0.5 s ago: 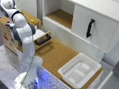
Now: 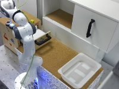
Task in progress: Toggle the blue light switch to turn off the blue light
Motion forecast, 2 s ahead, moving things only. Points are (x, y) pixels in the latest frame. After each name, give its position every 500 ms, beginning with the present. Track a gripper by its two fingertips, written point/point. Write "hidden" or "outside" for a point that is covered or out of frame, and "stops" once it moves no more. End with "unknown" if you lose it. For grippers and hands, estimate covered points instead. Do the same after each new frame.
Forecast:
gripper: (10, 19)/(10, 19) (10, 20)/(10, 20) (10, 21)/(10, 21) (10, 17)/(10, 17) (11, 14)/(7, 15)

